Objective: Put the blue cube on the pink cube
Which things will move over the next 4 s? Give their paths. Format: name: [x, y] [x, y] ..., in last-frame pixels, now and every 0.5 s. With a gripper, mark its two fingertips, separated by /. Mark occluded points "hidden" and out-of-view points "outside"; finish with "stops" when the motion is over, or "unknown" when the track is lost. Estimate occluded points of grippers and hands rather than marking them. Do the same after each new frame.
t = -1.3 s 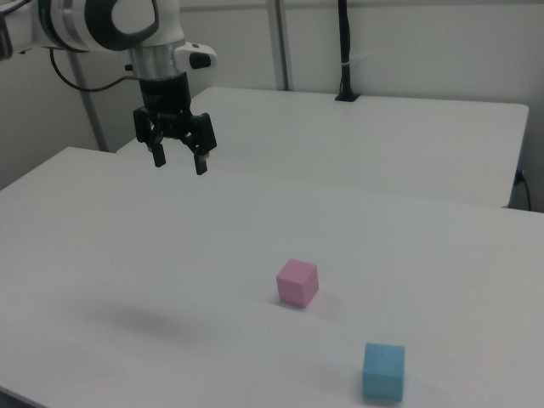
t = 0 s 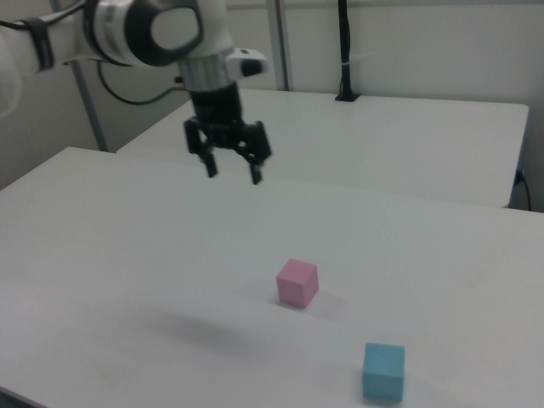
blue cube: [383, 371] [383, 371] [385, 371] [388, 369] [389, 364] [350, 311] [311, 258] [295, 246] [292, 256]
gripper: [254, 181]/[213, 175] [342, 236]/[296, 232] [392, 319]/[339, 315] [411, 373]/[356, 369] [412, 380]/[373, 377] [373, 298]/[342, 292] [314, 257]/[288, 251] [307, 257]/[281, 251] [301, 273]/[274, 269]

